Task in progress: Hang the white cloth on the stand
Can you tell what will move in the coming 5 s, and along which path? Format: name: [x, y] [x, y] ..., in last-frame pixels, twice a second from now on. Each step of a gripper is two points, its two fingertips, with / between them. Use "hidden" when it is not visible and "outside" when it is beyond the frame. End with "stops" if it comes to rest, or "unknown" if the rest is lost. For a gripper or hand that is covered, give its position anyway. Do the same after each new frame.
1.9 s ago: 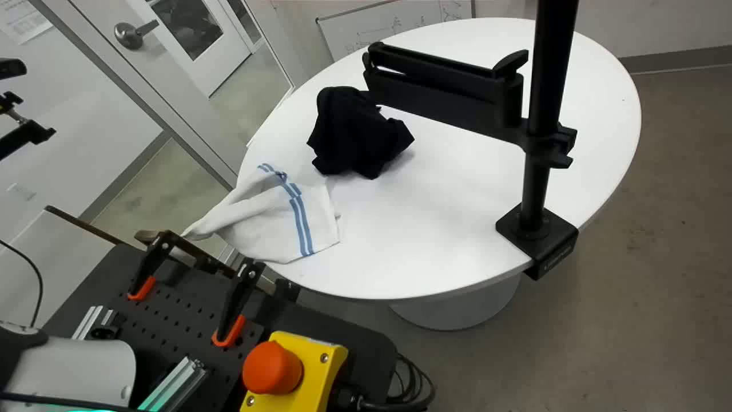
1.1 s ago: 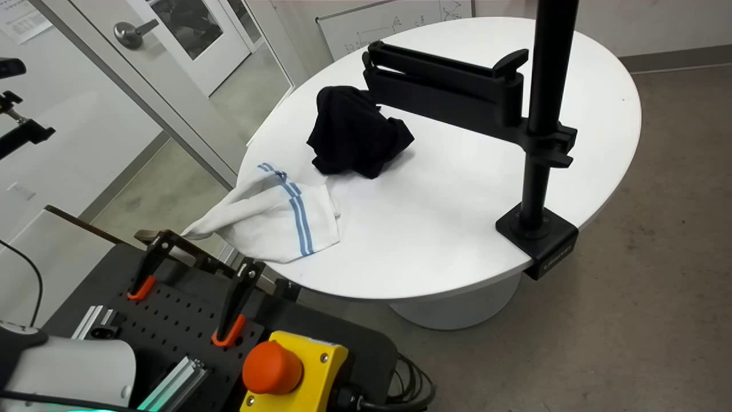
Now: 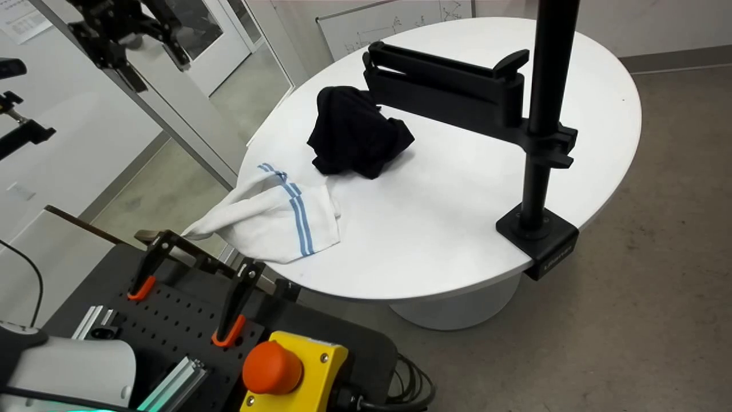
gripper: [187, 69]/[147, 90] [222, 113]/[187, 132] [237, 142]/[207, 160] [250, 157]/[223, 175] [245, 151]/[224, 169] [250, 164]/[230, 180] [251, 165]/[231, 181] [249, 176]/[229, 191] [248, 183]/[230, 198] [252, 190]/[234, 204] [257, 200]/[247, 205]

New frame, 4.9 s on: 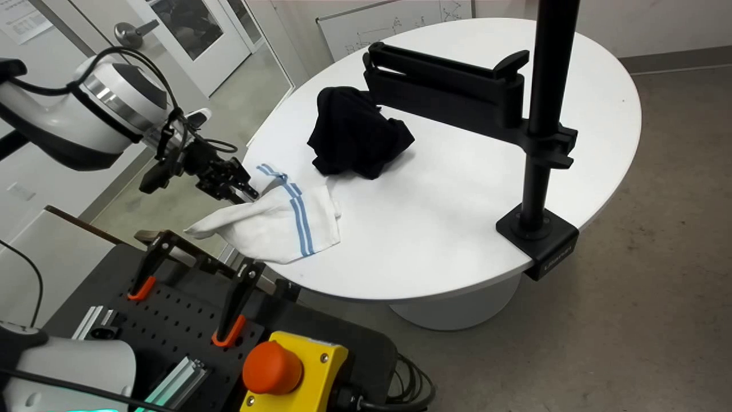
white cloth with blue stripes: [272, 216] [272, 216] [271, 214] [262, 207] [240, 194] [221, 173] [222, 132] [242, 113] [281, 101] [324, 88] [378, 65]
gripper: [257, 198]/[243, 205] [254, 202]/[253, 203] [248, 191]/[248, 191] [217, 167]/[216, 167] [176, 150]/[175, 150] [125, 88]/[125, 89] [90, 4]/[91, 5] outside outside outside outside

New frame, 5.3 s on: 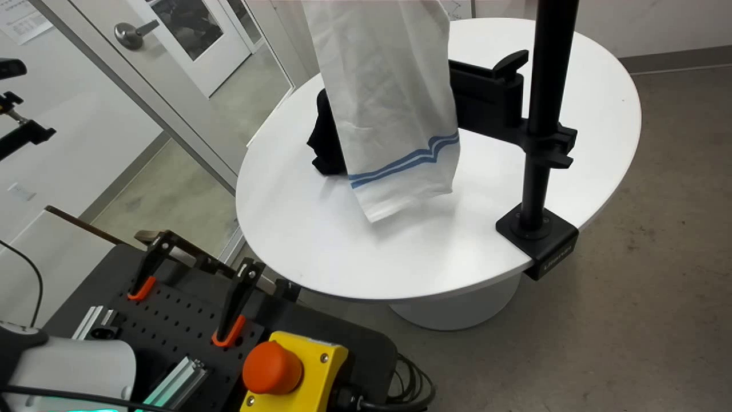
white cloth with blue stripes: [383, 53] [398, 55] [399, 60] [403, 72] [422, 77] [438, 83] [445, 82] [451, 77] [456, 79] [453, 83] [459, 100]

